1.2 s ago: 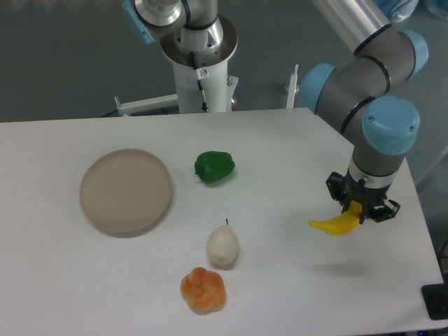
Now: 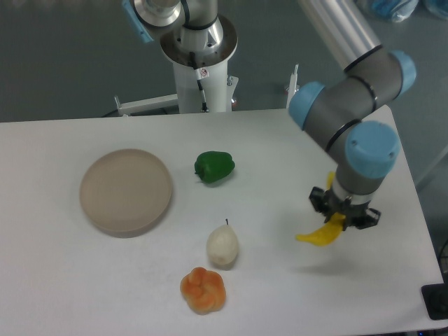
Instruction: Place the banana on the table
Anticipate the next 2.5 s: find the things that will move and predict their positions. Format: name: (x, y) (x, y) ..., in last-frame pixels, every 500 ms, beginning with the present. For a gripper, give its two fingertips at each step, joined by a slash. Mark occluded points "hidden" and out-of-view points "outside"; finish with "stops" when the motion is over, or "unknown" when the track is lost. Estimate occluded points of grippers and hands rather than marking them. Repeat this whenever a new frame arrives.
yellow banana: (333, 215) (301, 239) (285, 251) stops
gripper: (339, 222)/(339, 222) (301, 244)/(301, 244) (292, 260)/(276, 256) (315, 261)/(276, 251) (345, 238)/(305, 220) (352, 229)/(313, 207)

